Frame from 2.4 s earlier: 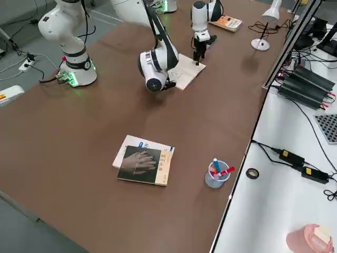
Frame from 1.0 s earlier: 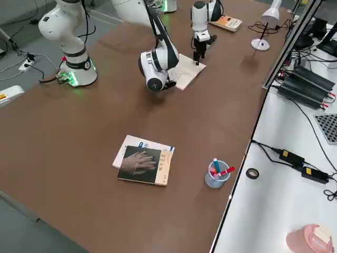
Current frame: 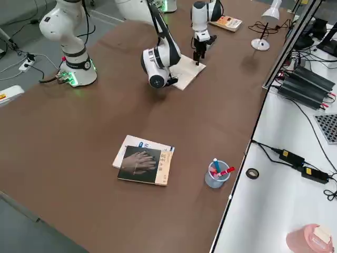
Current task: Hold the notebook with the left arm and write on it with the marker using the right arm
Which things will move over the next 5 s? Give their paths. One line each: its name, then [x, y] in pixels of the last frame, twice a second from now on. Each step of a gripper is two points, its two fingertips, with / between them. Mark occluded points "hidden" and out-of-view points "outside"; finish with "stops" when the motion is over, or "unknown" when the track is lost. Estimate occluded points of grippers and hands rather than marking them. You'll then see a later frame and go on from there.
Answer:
white marker pen: hidden hidden hidden hidden hidden hidden [164, 86] [165, 99] [165, 103] [164, 106] [163, 109]
robot's left gripper: [198, 64]/[203, 58] [198, 64]/[203, 58] [198, 64]/[203, 58] [198, 64]/[203, 58] [198, 64]/[203, 58] [198, 64]/[203, 58] [198, 64]/[203, 58] [199, 63]/[204, 57] [201, 61]/[206, 54] [206, 54]/[211, 48] [212, 46]/[217, 41]
robot's right gripper: [164, 63]/[167, 62] [165, 62]/[167, 61] [165, 62]/[168, 61] [167, 62]/[170, 61] [164, 63]/[166, 61] [159, 71]/[161, 68] [160, 87]/[161, 84] [162, 100]/[162, 97] [161, 105]/[162, 102] [161, 106]/[162, 103] [160, 109]/[162, 102]

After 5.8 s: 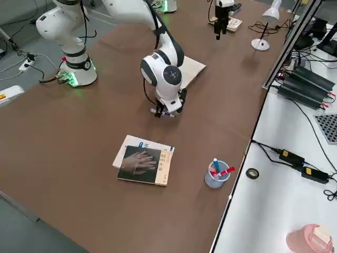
white marker pen: [162, 113] [163, 117] [164, 121] [164, 124] stops
robot's left gripper: [218, 38]/[224, 33] [227, 29]/[232, 25] [234, 21]/[239, 17] [238, 13]/[244, 9] [243, 1]/outside outside outside outside outside outside outside
robot's right gripper: [158, 114]/[162, 100] [160, 116]/[163, 101] [160, 120]/[163, 105] [161, 123]/[164, 108] [159, 125]/[163, 110] [164, 124]/[167, 108] [170, 123]/[171, 108] [177, 123]/[178, 108] [182, 117]/[187, 103] [180, 100]/[190, 87] [178, 68]/[189, 56]

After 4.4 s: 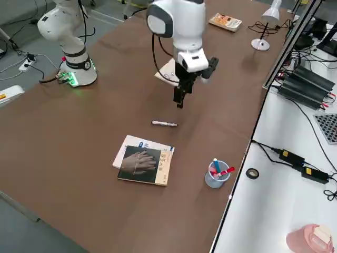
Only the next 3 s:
robot's right gripper: [180, 106]/[189, 92] [180, 74]/[191, 62] [175, 50]/[186, 40] [170, 23]/[183, 14] [167, 33]/[180, 24] [168, 39]/[181, 29] [170, 40]/[183, 31]

